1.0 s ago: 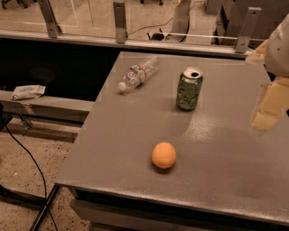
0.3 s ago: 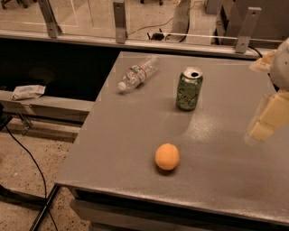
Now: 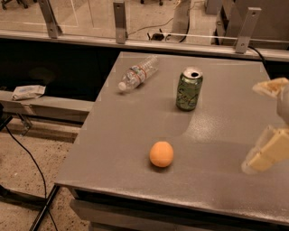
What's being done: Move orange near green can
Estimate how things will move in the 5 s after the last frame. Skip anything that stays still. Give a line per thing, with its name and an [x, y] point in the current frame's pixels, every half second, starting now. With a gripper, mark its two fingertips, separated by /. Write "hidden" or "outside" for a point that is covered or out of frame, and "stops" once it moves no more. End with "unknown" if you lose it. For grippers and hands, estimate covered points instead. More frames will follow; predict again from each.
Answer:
orange: [162, 154] [163, 154] [163, 154] [163, 154] [162, 154] [161, 155] [161, 155] [161, 155] [161, 154] [165, 143] [174, 116]
robot gripper: [246, 169]/[254, 88] [210, 197]/[223, 121] [182, 203]/[197, 130] [165, 199]/[182, 128] [164, 198]/[182, 128] [159, 195]/[179, 128] [154, 194]/[176, 130] [151, 180]/[168, 134] [149, 166]/[161, 139] [152, 154]/[165, 130] [161, 126]/[175, 103]

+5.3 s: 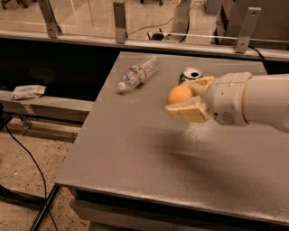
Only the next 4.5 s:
orange: [180, 98] [182, 103] [185, 108] [193, 118] stops
robot gripper: [167, 108]/[182, 85] [170, 112]/[184, 90] [172, 116]/[186, 96] [181, 123]/[195, 109] [183, 124]/[197, 111] [183, 124]/[197, 111] [183, 125]/[197, 111] [182, 126]/[197, 111] [177, 133]/[198, 109] [179, 135]/[202, 108]

